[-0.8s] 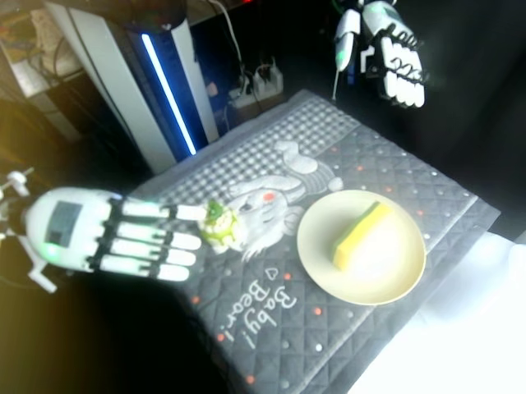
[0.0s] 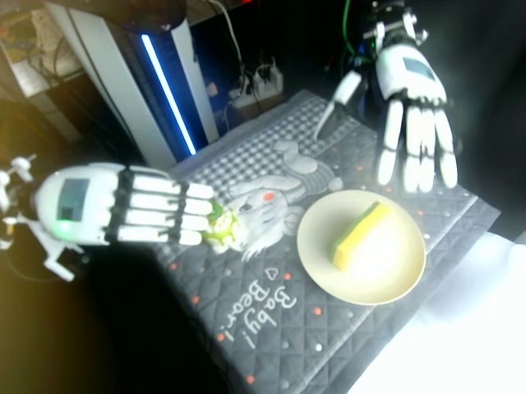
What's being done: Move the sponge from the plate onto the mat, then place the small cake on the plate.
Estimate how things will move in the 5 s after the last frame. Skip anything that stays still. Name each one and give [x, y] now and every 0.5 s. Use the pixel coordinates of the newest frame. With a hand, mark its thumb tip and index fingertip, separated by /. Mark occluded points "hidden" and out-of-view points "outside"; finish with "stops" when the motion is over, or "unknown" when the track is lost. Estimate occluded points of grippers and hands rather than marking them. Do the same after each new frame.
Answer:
yellow sponge: [364, 236] [364, 236] [367, 240] [369, 195] [349, 150] [317, 140] [313, 144] stops
left robot hand: [173, 181]/[213, 192] [176, 181]/[215, 190] [181, 182]/[220, 195] [183, 182]/[222, 194] [184, 182]/[223, 194] [209, 183]/[251, 193] [218, 193]/[264, 189] [212, 199]/[262, 203] [205, 205]/[240, 212] [215, 205]/[251, 214] [216, 210]/[256, 218]
right robot hand: [316, 138]/[383, 183] [327, 185]/[381, 237] [353, 222]/[386, 251] [357, 172]/[391, 190] [340, 124]/[363, 140] [310, 117]/[320, 138] [299, 124]/[327, 157] [297, 121]/[335, 156] [298, 116]/[339, 150] stops

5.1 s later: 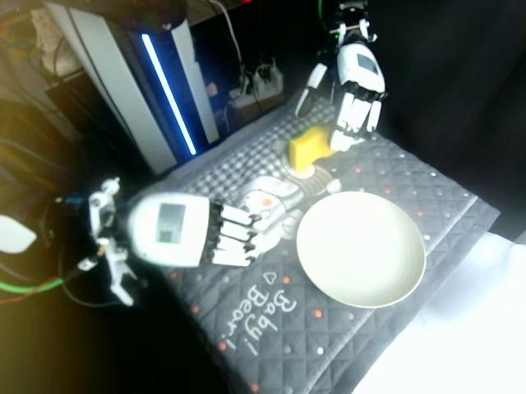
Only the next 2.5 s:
left robot hand: [216, 211]/[257, 218] [232, 207]/[267, 215] [342, 201]/[382, 210] [358, 208]/[394, 215] [349, 206]/[402, 222] [299, 200]/[355, 213]

